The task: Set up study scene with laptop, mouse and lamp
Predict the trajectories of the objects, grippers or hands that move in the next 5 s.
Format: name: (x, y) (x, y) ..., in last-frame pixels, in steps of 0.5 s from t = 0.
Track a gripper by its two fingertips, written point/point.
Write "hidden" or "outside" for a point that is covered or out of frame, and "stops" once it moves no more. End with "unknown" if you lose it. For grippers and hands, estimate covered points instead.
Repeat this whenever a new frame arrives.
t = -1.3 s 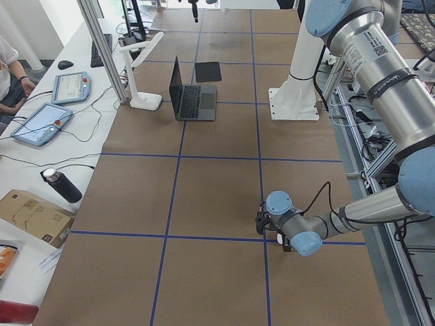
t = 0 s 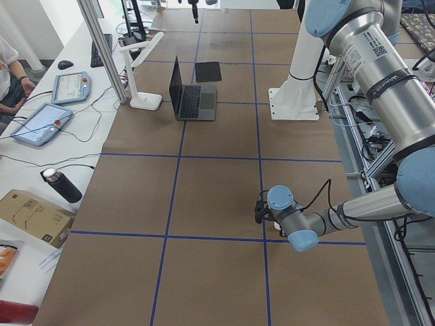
white computer mouse: (286, 228) (274, 200) (263, 172) (250, 145) (238, 118) (226, 93) (217, 81) (209, 71) stops
robot's left gripper: (285, 232)/(286, 219) (272, 204)/(273, 192) (259, 176)/(261, 165) (246, 149)/(248, 138) (232, 120)/(234, 110) (223, 97)/(224, 89) (212, 79)/(213, 73) (206, 76)/(207, 70) (205, 74)/(206, 68) (209, 73)/(210, 67) (211, 73)/(211, 67)

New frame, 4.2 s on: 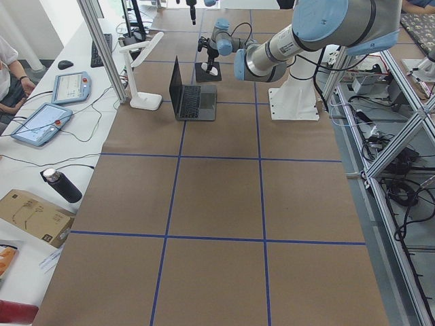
robot's left gripper: (207, 73)/(208, 67) (210, 72)/(211, 66) (211, 74)/(211, 66) (210, 70)/(210, 60) (203, 65)/(203, 55) (192, 92)/(195, 80) (176, 136)/(184, 122) (163, 185)/(173, 166) (165, 204)/(175, 184) (168, 208)/(177, 188) (173, 208)/(182, 187)
robot's right gripper: (196, 25)/(197, 20) (196, 25)/(197, 19) (197, 25)/(197, 19) (196, 24)/(196, 19) (195, 23)/(195, 18) (194, 22)/(194, 16) (195, 19)/(195, 13) (201, 14)/(201, 8) (208, 13)/(209, 7) stops

